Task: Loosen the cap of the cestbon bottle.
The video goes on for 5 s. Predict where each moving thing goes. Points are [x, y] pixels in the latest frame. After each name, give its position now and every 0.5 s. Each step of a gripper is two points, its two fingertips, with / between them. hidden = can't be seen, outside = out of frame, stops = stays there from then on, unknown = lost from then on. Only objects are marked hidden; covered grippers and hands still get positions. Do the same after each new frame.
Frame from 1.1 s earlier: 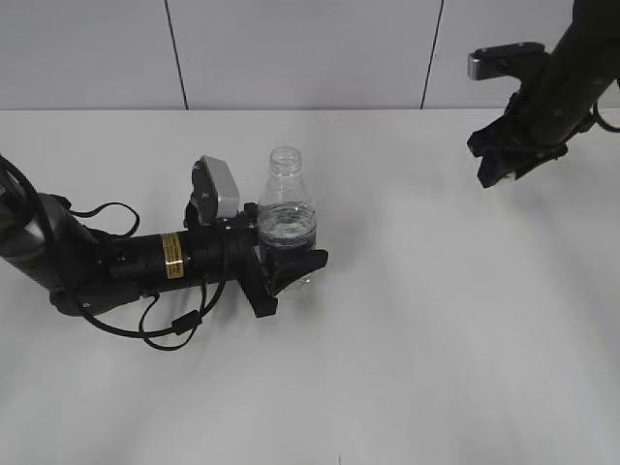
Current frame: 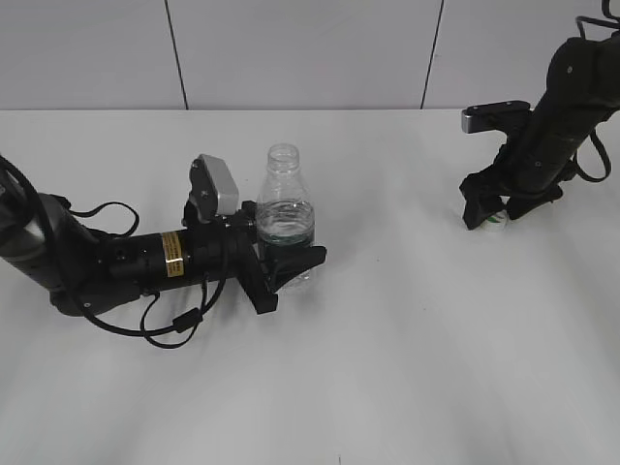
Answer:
robot's left gripper: [310, 225]/[323, 249] [309, 224]/[323, 248] [301, 212]/[323, 241] [304, 164]/[328, 193] [300, 68]/[328, 97] outside [35, 10]/[96, 8] outside/[36, 90] outside/[10, 105] outside outside
robot's right gripper: [473, 225]/[508, 214] [477, 233]/[511, 223] [483, 212]/[519, 202] [485, 211]/[520, 202] [487, 214]/[521, 205] [501, 192]/[537, 183] [519, 179]/[558, 171] [530, 154]/[570, 146] [545, 148]/[587, 139] [578, 139]/outside [584, 138]/outside

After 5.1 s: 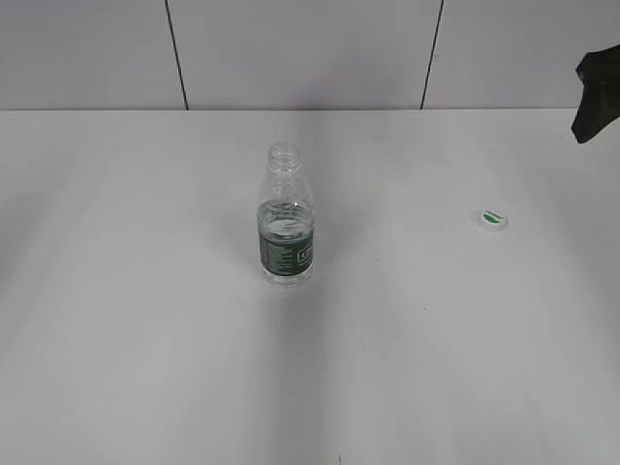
robot's right gripper: [584, 138]/outside [585, 139]/outside [593, 125]/outside [605, 104]/outside outside outside outside stops

